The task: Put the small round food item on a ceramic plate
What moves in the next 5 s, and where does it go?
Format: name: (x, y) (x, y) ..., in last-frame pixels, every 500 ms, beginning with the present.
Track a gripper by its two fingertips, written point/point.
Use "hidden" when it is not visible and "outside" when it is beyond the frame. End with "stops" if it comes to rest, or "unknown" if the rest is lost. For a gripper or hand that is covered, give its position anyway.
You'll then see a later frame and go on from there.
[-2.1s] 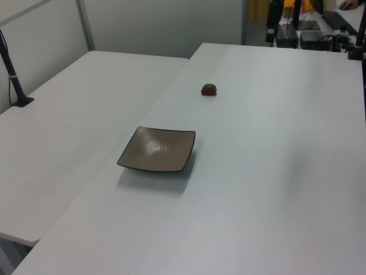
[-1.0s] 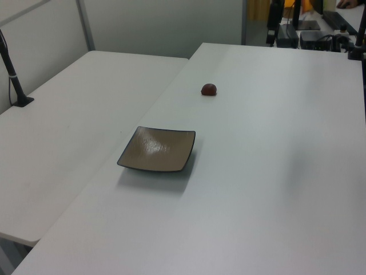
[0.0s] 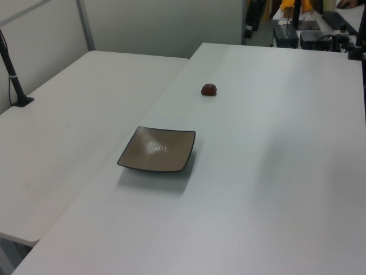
small round dark red food item: (209, 89) (209, 89) (209, 89) (209, 89) (209, 89) (209, 89) (209, 89) (209, 90) (208, 90) (208, 79) (214, 56)
gripper: (254, 31)/(248, 38) (232, 35)/(223, 42) (219, 50)/(209, 58) (214, 58)/(204, 66) (211, 71)/(202, 82) (211, 78)/(202, 90) (213, 81)/(204, 94) (210, 85)/(205, 94) (208, 89)/(206, 91) (205, 78)/(204, 80) (214, 56)/(213, 57)

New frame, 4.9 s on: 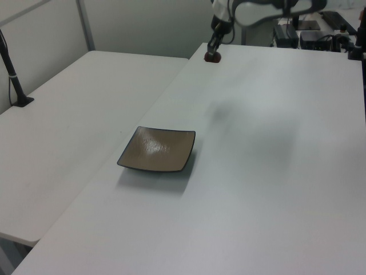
small round dark red food item: (213, 57) (224, 54) (220, 67) (205, 88) (182, 111) (169, 129) (162, 143) (159, 149) stops
gripper: (212, 57)/(211, 58) (223, 53)/(222, 55) (222, 66)/(221, 67) (203, 88)/(202, 90) (180, 113)/(180, 114) (162, 128)/(161, 130) (159, 140)/(158, 143) (158, 148)/(156, 152) (160, 145)/(155, 155) (161, 142)/(155, 156) (165, 116)/(156, 132)

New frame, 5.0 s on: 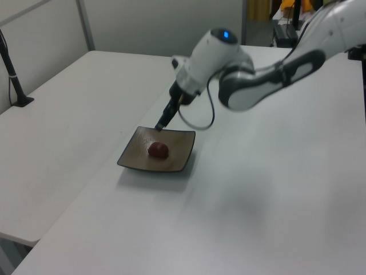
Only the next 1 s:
gripper: (167, 113)/(158, 129) (214, 68)/(203, 81) (281, 40)/(270, 51)

